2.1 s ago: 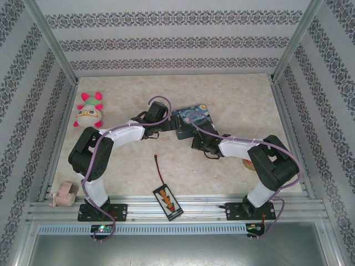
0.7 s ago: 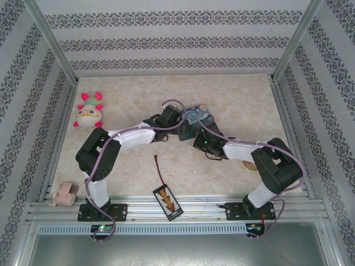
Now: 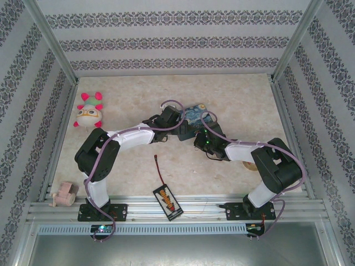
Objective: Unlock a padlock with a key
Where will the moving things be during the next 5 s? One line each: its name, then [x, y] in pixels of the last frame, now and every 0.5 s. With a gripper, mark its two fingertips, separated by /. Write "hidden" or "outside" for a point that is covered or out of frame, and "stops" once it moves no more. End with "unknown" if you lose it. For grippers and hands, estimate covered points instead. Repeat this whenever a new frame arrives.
robot's right gripper: [196, 140]/[197, 140] [197, 139]/[197, 139] [197, 138]/[197, 139] [197, 137]/[198, 137] [198, 136]/[199, 137] [199, 138]/[200, 138] [200, 139]/[201, 139] [200, 138]/[202, 139] stops

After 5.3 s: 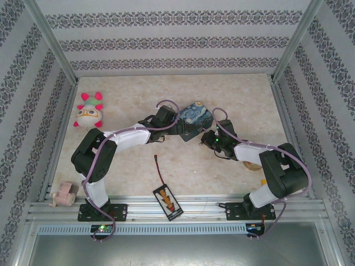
blue Starry Night tin box: [195, 121] [195, 121] [195, 120] [194, 120] [188, 121] [182, 122] stops
small black padlock: [204, 134] [204, 134] [204, 133] [205, 133] [208, 134] [211, 135] [213, 136] hidden hidden hidden hidden
small silver key on a ring: [201, 142] [201, 141] [201, 140] [201, 139] hidden hidden hidden [210, 146] [214, 144] stops
robot's left gripper: [164, 126]/[182, 125] [164, 126]/[182, 125] [165, 126]/[182, 125] [164, 126]/[182, 125] [162, 125]/[179, 123] [150, 124]/[164, 120] [151, 122]/[165, 117] [159, 125]/[171, 119] [165, 127]/[176, 120] [154, 128]/[167, 120] [126, 126]/[139, 117]
robot's right gripper: [203, 136]/[204, 137] [204, 135]/[205, 136] [203, 134]/[204, 135] [204, 132]/[204, 133] [208, 133]/[209, 134] [212, 137]/[213, 137] [211, 140]/[212, 140] [209, 139]/[211, 139] [214, 140]/[216, 140] [218, 140]/[222, 140] [211, 140]/[217, 139]

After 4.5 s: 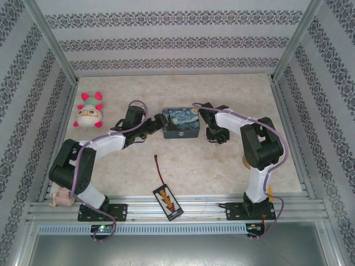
robot's left gripper: [154, 128]/[167, 120] [126, 126]/[140, 117] [113, 129]/[127, 119] [112, 129]/[126, 119] [110, 129]/[124, 118] [100, 125]/[117, 117] [91, 126]/[111, 121] [100, 124]/[120, 123] [112, 123]/[130, 126] [109, 120]/[127, 122] [109, 120]/[127, 122]
robot's right gripper: [218, 140]/[222, 140] [212, 140]/[217, 139] [210, 137]/[218, 136] [213, 136]/[216, 136] [212, 138]/[214, 137] [223, 128]/[233, 129] [242, 122]/[264, 128] [241, 127]/[262, 131] [242, 128]/[262, 133] [241, 128]/[261, 131] [239, 125]/[259, 128]

